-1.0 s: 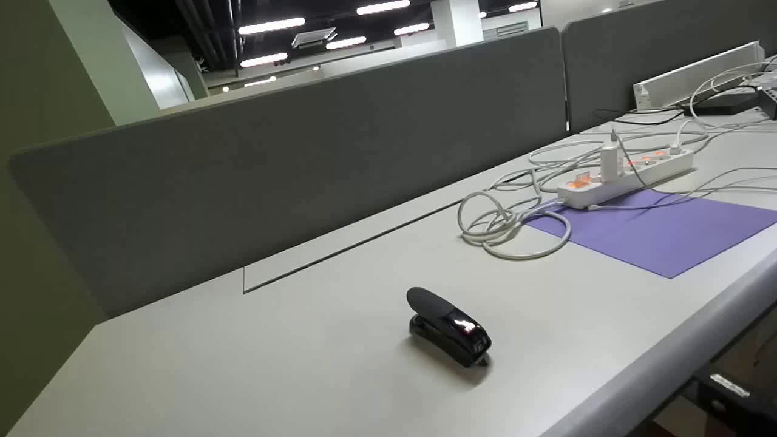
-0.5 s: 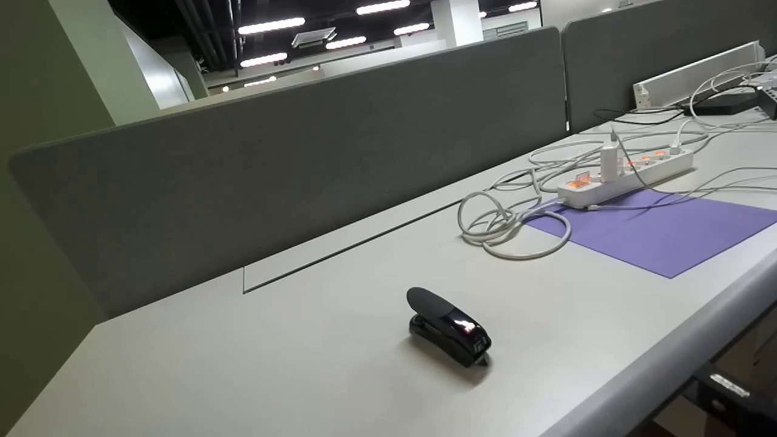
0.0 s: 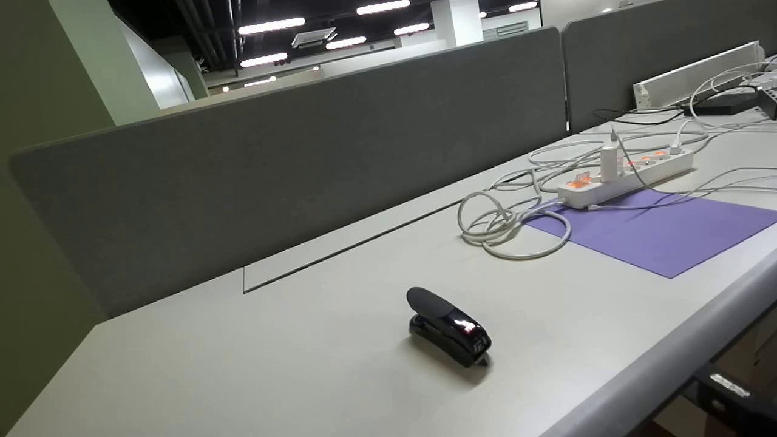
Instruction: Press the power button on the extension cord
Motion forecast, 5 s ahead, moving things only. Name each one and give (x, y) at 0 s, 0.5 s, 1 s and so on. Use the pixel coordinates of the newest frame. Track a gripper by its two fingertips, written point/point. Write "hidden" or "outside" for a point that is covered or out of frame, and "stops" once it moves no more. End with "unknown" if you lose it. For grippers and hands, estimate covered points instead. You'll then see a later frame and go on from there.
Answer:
black robot gripper: outside outside outside outside outside (611, 89)/(635, 83) (613, 95)/(633, 90) (618, 108)/(630, 105) (624, 124)/(630, 124) (627, 141)/(632, 141) (627, 153)/(632, 153)

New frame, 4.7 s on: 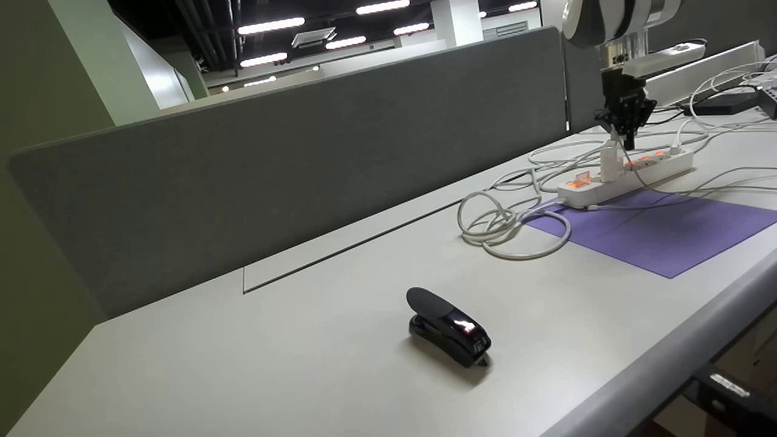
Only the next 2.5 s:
black robot gripper: (628, 149)/(633, 149) (627, 157)/(631, 157) (625, 164)/(629, 164) stops

